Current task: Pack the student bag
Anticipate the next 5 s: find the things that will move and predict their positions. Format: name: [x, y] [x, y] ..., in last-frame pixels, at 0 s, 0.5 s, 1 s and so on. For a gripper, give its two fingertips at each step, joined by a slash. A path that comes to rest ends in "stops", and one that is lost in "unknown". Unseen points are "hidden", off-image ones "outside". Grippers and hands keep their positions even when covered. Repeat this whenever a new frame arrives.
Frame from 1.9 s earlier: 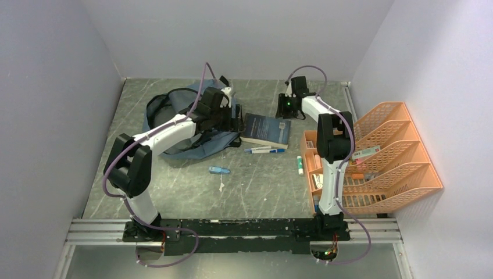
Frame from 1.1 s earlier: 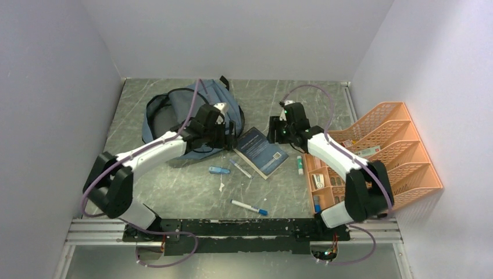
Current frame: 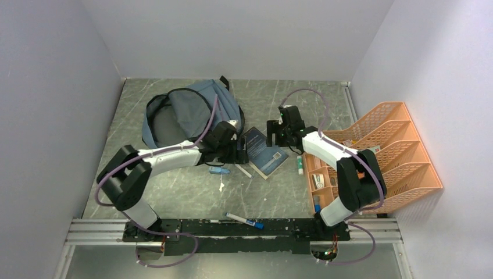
robot's left gripper: [233, 160]/[248, 160] [243, 157]/[257, 158] [248, 146]/[261, 146] [250, 143]/[255, 143] [254, 144]/[254, 144] [252, 144]/[252, 144] [250, 143]/[250, 143] [248, 142]/[248, 142] stops
robot's right gripper: [267, 142]/[283, 142] [264, 145]/[280, 146] [268, 152]/[281, 153] [268, 153]/[281, 155] [270, 152]/[285, 155] [270, 149]/[286, 154] [268, 146]/[283, 155] [268, 143]/[280, 152] [267, 142]/[275, 150] [265, 142]/[272, 150] [264, 143]/[266, 145]

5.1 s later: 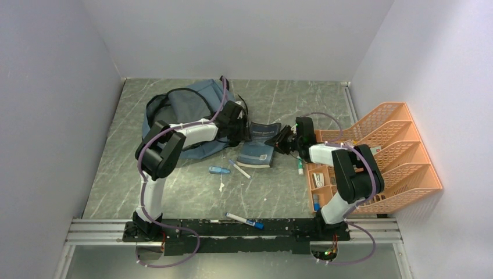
dark blue book: [259, 145] [265, 125] [245, 94] [243, 114] [248, 129] [248, 133] [251, 131] [251, 134] [208, 113] hidden hidden
robot's left gripper: [242, 141]/[251, 140] [228, 121]/[245, 121] [202, 91]/[222, 102] [209, 98]/[222, 119] [230, 114]/[235, 134] [239, 124]/[241, 140] [237, 126]/[239, 141] [241, 132]/[241, 135] [206, 111]/[208, 112] [149, 97]/[152, 96] [118, 101]/[121, 100]
robot's right gripper: [266, 143]/[268, 144] [272, 125]/[274, 126] [251, 91]/[252, 89] [245, 117]/[245, 115] [251, 128]/[250, 124] [249, 132]/[248, 128] [253, 130]/[252, 126] [253, 132]/[253, 128] [251, 106]/[260, 94] [206, 115]/[218, 103] [173, 127]/[185, 112]

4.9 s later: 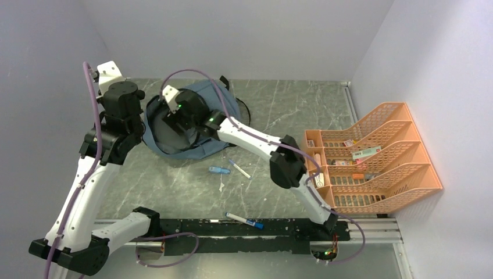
dark blue book: hidden hidden hidden [155, 123] [173, 118] [184, 115] [191, 115] [196, 116] [200, 116] [202, 117] [205, 118]
robot's left gripper: [119, 101]/[122, 99] [117, 101]/[121, 100] [127, 105]/[131, 103] [148, 110]/[151, 108] [166, 112]/[169, 111] [174, 111]/[176, 109] [187, 112]/[188, 110] [202, 110]/[203, 108] [209, 108]/[213, 103] [193, 116]/[205, 104] [167, 108]/[183, 97]
robot's right gripper: [174, 125]/[186, 111] [181, 137]/[191, 121] [190, 126]/[190, 126] [201, 110]/[201, 110] [204, 110]/[204, 110] [202, 109]/[202, 109] [201, 109]/[201, 109] [200, 109]/[200, 109] [201, 108]/[201, 108] [202, 104]/[202, 104] [212, 102]/[212, 101]

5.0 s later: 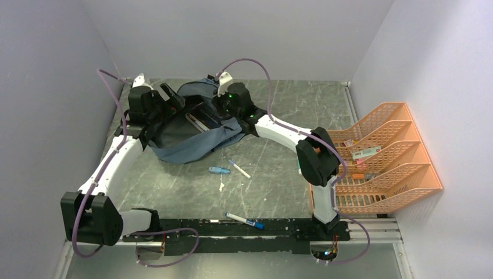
dark blue book: [205, 118] [216, 119] [215, 122] hidden hidden hidden hidden hidden hidden hidden hidden
blue backpack: [197, 122] [209, 124] [211, 126] stops
robot's left gripper: [167, 110]/[183, 99] [162, 119]/[180, 110] [160, 127]/[179, 119] [158, 126]/[177, 118] [158, 127]/[177, 119] [163, 137]/[181, 129] [172, 151]/[189, 141] [174, 154]/[188, 146] [175, 157]/[184, 151] [173, 158]/[182, 153] [169, 153]/[180, 148]
robot's right gripper: [213, 101]/[213, 101] [225, 100]/[227, 98] [218, 106]/[229, 97] [240, 90]/[251, 91] [228, 103]/[237, 106] [225, 110]/[234, 111] [226, 110]/[237, 111] [225, 112]/[229, 113] [223, 114]/[224, 114] [206, 136]/[209, 133] [218, 125]/[227, 120]

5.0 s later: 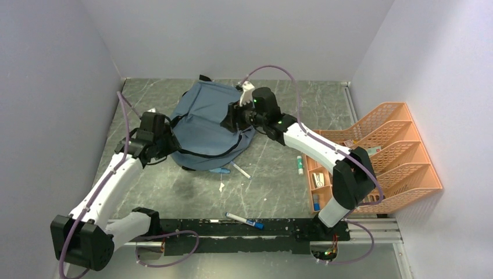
robot's left gripper: [169, 151]/[180, 146] [188, 136]/[202, 134] [212, 144]/[225, 149] [210, 143]/[223, 148] [208, 149]/[220, 154] [207, 148]/[220, 152] [192, 137]/[209, 139] [176, 164]/[198, 159] [183, 168]/[200, 156] [190, 157]/[202, 146] [191, 142]/[201, 133]
robot's right gripper: [221, 124]/[231, 119] [242, 129]/[253, 128] [236, 142]/[248, 141] [237, 150]/[242, 150] [241, 147]/[241, 147] [238, 147]/[243, 147] [235, 146]/[242, 142] [233, 144]/[240, 135] [231, 150]/[237, 142] stops

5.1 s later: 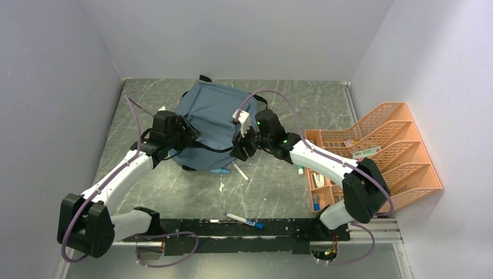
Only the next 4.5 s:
robot's left gripper: [191, 141]/[201, 134] [198, 133]/[198, 133] [199, 119]/[199, 119] [200, 124]/[200, 124] [201, 125]/[201, 125] [198, 135]/[200, 134] [193, 140]/[202, 136] [187, 125]/[197, 121] [190, 141]/[197, 139] [188, 128]/[200, 125]
robot's right gripper: [230, 154]/[235, 145] [216, 176]/[217, 163] [206, 172]/[206, 159] [206, 154]/[206, 141] [209, 163]/[209, 157] [207, 157]/[207, 157] [208, 153]/[208, 153] [208, 155]/[208, 155] [208, 155]/[208, 155] [208, 151]/[209, 146]

